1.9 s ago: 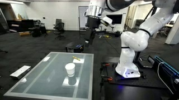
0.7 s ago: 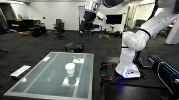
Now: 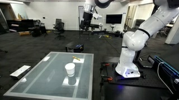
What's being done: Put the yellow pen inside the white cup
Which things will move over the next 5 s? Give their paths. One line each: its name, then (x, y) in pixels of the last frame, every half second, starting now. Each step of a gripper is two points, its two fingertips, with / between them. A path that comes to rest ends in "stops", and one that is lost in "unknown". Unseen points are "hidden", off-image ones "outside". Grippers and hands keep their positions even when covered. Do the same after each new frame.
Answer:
gripper: (85, 32)/(81, 33) (82, 34)/(78, 36) (80, 38)/(76, 41) (80, 42)/(77, 46) (81, 43)/(77, 46) (81, 43)/(77, 47) (81, 46)/(77, 50) (81, 48)/(77, 52) (81, 50)/(77, 54) (82, 52)/(77, 55) (80, 53)/(75, 57)

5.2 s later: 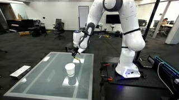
yellow pen: (76, 58) (76, 58) (76, 58) (76, 58) (76, 58) (75, 56) (73, 53) (71, 52) (69, 53) (67, 55) (66, 56)
gripper: (79, 54)/(75, 57) (78, 54)/(74, 58) (79, 55)/(74, 58) (78, 57)/(75, 59) (77, 58)/(76, 58) (75, 56)/(75, 57) (73, 53)/(72, 54) (71, 52)/(71, 52) (69, 53)/(69, 53) (67, 54)/(67, 55) (66, 56)/(65, 56)

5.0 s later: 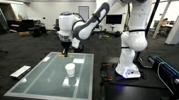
yellow pen: (66, 56) (65, 57) (59, 59) (53, 60) (48, 61) (48, 60) (48, 58) (50, 57) (55, 56) (61, 56) (63, 56)
gripper: (66, 56)/(65, 56) (65, 57)/(65, 58) (60, 58)/(60, 59) (53, 63)/(52, 64) (48, 61)/(48, 61) (52, 59)/(52, 59) (50, 60)/(51, 60) (51, 58)/(52, 58) (58, 58)/(59, 58) (63, 56)/(64, 56) (63, 57)/(64, 56)

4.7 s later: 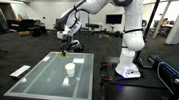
yellow pen: (62, 55) (63, 57) (64, 58) (65, 60) (65, 61) (65, 62) (65, 62) (66, 66) (70, 71) stops
gripper: (63, 56)/(64, 56) (63, 57)/(64, 56) (65, 58)/(66, 58) (65, 61)/(66, 60) (66, 62)/(67, 62) (66, 63)/(67, 63) (65, 63)/(68, 63) (63, 62)/(71, 62) (63, 62)/(71, 62) (62, 60)/(70, 60) (60, 57)/(70, 58)

